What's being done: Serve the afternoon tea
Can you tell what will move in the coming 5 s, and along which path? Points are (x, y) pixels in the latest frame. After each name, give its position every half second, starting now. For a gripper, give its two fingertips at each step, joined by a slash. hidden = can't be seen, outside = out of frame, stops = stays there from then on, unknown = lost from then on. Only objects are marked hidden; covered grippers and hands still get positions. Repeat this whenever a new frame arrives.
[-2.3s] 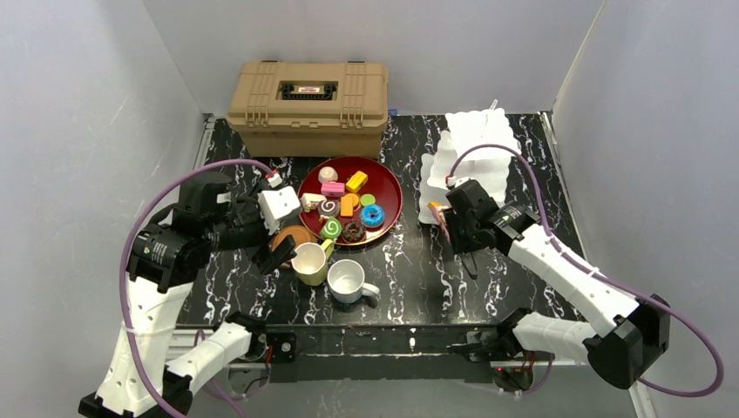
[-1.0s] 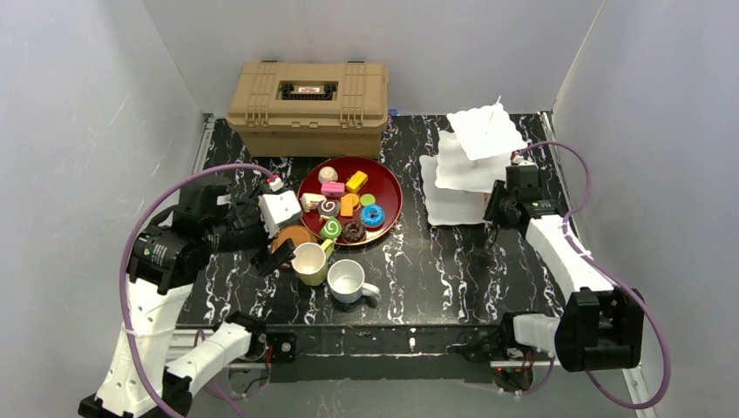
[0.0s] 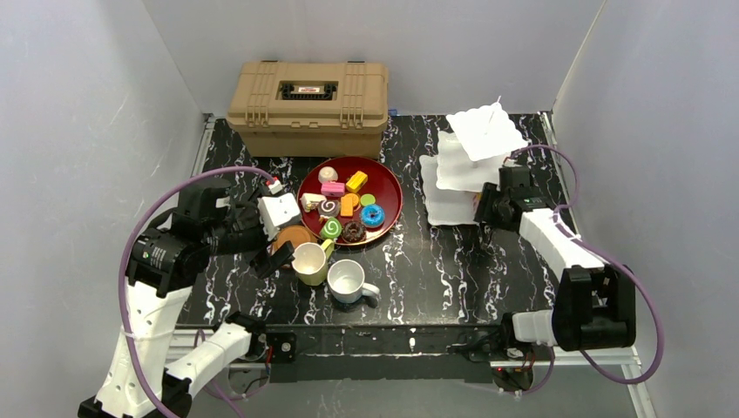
pink-tipped metal tongs: (487, 215) (471, 221) (455, 227) (418, 210) (380, 192) (373, 196) (367, 200) (375, 211) (383, 223) (381, 222) (361, 208)
robot's left gripper: (280, 223)/(295, 256) (280, 223)/(295, 257) (281, 222)/(296, 256) (282, 223)/(298, 255) (284, 221)/(299, 252) (282, 221)/(298, 253) (282, 221)/(298, 253) (281, 222)/(297, 254) (282, 221)/(298, 254) (296, 228)/(305, 263) (319, 201)/(316, 243)
robot's right gripper: (477, 218)/(495, 223) (472, 229)/(490, 234) (454, 234)/(468, 236) (395, 211)/(409, 208) (377, 192)/(390, 189) (368, 195)/(382, 194) (362, 201)/(378, 200) (361, 205)/(376, 204) (381, 219)/(395, 218) (382, 229)/(396, 225) (355, 212)/(368, 209)

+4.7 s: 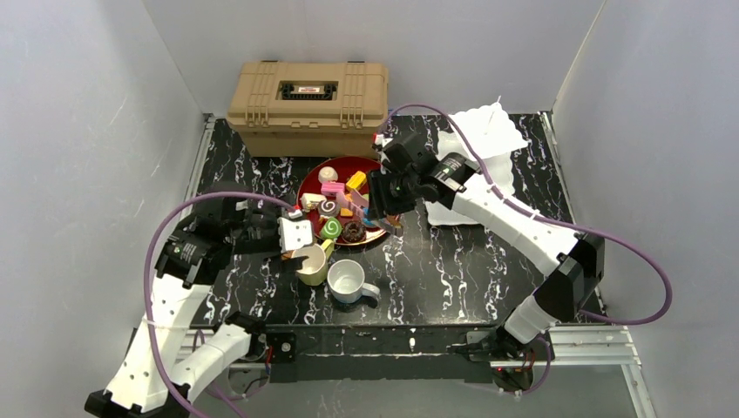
pink-tipped metal tongs: (373, 214) (359, 208) (357, 206) (364, 201) (371, 196) (376, 191) (374, 190) (373, 196) (372, 199) (366, 195) (363, 189)
robot's left gripper: (305, 217)/(309, 256) (339, 191)/(332, 223) (354, 203)/(352, 210) (361, 199)/(360, 207) (363, 197)/(364, 205) (371, 196)/(373, 203) (370, 196)/(373, 202) (369, 199)/(373, 210) (356, 196)/(366, 218) (354, 202)/(360, 211) (354, 198)/(356, 201)
robot's right gripper: (368, 218)/(382, 214) (353, 213)/(366, 211) (354, 212)/(372, 210) (367, 211)/(389, 209) (420, 199)/(444, 199) (389, 207)/(409, 199) (373, 195)/(383, 191) (376, 193)/(380, 191) (381, 186)/(383, 185) (379, 189)/(381, 188) (378, 181)/(380, 181)

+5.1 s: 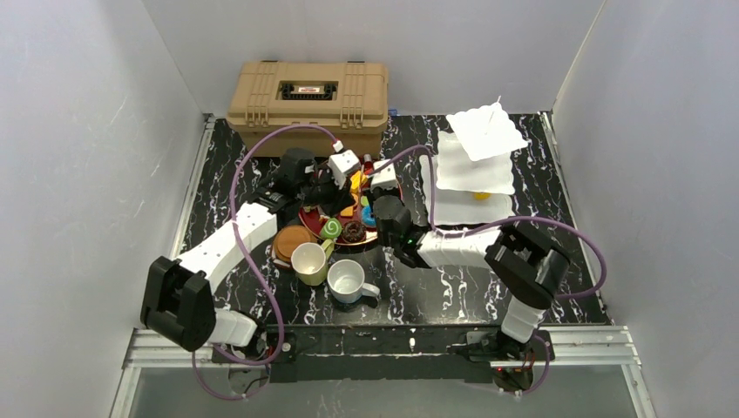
robot's left gripper: (353, 200)/(355, 202) (355, 201)/(356, 204) (356, 202)/(357, 204) (356, 205)/(357, 207) (361, 208)/(362, 210) (355, 213)/(355, 214) (354, 203)/(355, 204) (362, 206)/(363, 207) (370, 194)/(371, 195) (346, 195)/(347, 196) (357, 209)/(357, 210)

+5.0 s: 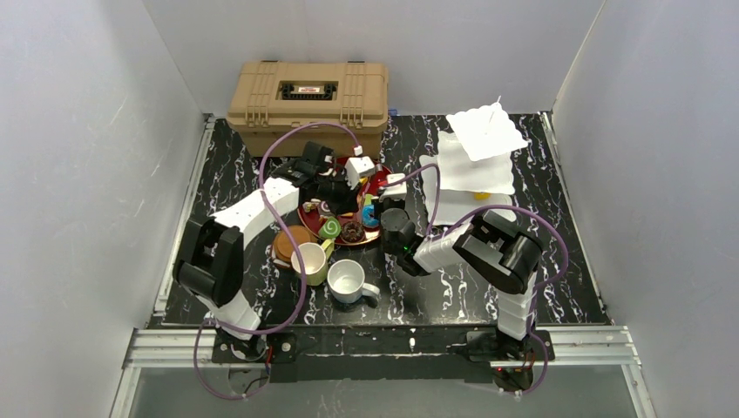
pink-tipped metal tongs: (368, 194) (370, 195) (371, 195) (374, 195) (381, 191) (398, 189) (416, 187) (432, 190) (446, 194) stops
blue donut: (372, 216) (372, 216) (372, 215) (371, 213) (376, 214) (394, 212) (411, 210) (426, 213) (439, 217) hidden hidden
robot's left gripper: (357, 209)/(358, 210) (363, 209)/(364, 210) (363, 205)/(367, 211) (373, 209)/(375, 212) (380, 204)/(382, 207) (397, 195)/(398, 197) (418, 200)/(420, 203) (439, 210)/(440, 213) (447, 210)/(449, 213) (446, 207)/(447, 211) (443, 205)/(446, 214)
robot's right gripper: (383, 187)/(384, 186) (385, 187)/(386, 187) (385, 186)/(387, 186) (386, 185)/(387, 185) (390, 183)/(392, 183) (405, 175)/(407, 175) (429, 179)/(430, 180) (452, 190)/(453, 191) (462, 191)/(463, 191) stops

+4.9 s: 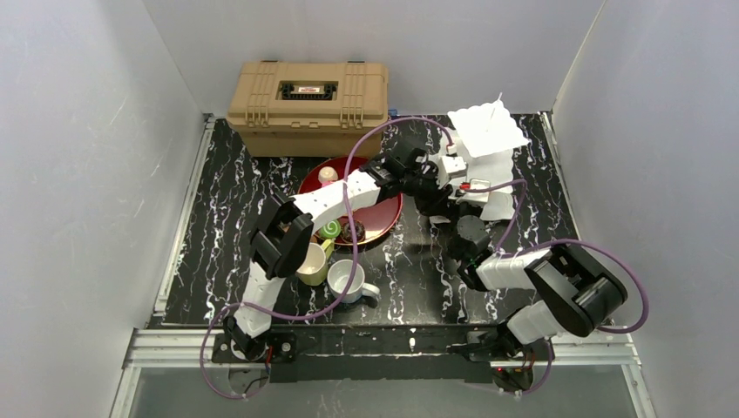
pink-tipped metal tongs: (449, 191) (449, 191) (449, 192) (450, 196) (449, 194) (434, 190) (388, 195) (372, 209) (378, 199) (377, 201) (366, 209)
robot's left gripper: (445, 205)/(448, 213) (438, 205)/(441, 214) (429, 201)/(432, 210) (414, 195)/(417, 204) (391, 198)/(394, 207) (378, 204)/(379, 227) (360, 222)/(357, 251) (366, 241)/(365, 247) (366, 239)/(363, 255) (362, 238)/(362, 240) (338, 235)/(338, 238)
robot's right gripper: (463, 186)/(464, 186) (459, 185)/(460, 185) (460, 192)/(462, 192) (468, 195)/(470, 195) (475, 196)/(477, 196) (452, 174)/(453, 174) (376, 181)/(376, 180) (358, 192)/(359, 190) (364, 175)/(366, 174) (362, 179)/(366, 175) (376, 222)/(398, 190)

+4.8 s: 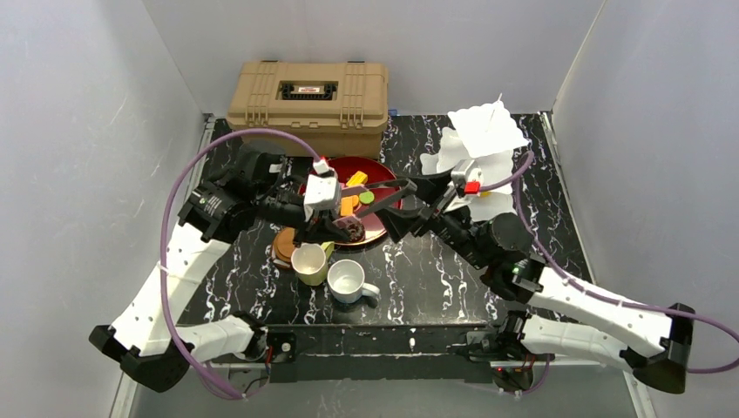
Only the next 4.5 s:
pink-tipped metal tongs: (372, 204) (358, 216) (345, 225) (343, 222) (343, 225) (340, 222) (336, 224) stops
robot's left gripper: (350, 236)/(350, 238) (330, 231)/(330, 233) (320, 233)/(320, 235) (315, 232)/(315, 234) (308, 239)/(307, 241) (310, 235)/(310, 237) (309, 238)/(308, 240) (307, 240)/(306, 242) (319, 238)/(319, 241) (317, 246)/(316, 248)
robot's right gripper: (371, 202)/(395, 176) (393, 244)/(409, 205) (381, 233)/(394, 189) (374, 237)/(384, 193) (340, 245)/(343, 213) (348, 247)/(352, 216) (357, 244)/(363, 217) (360, 245)/(372, 206) (340, 244)/(349, 204) (334, 252)/(341, 214)

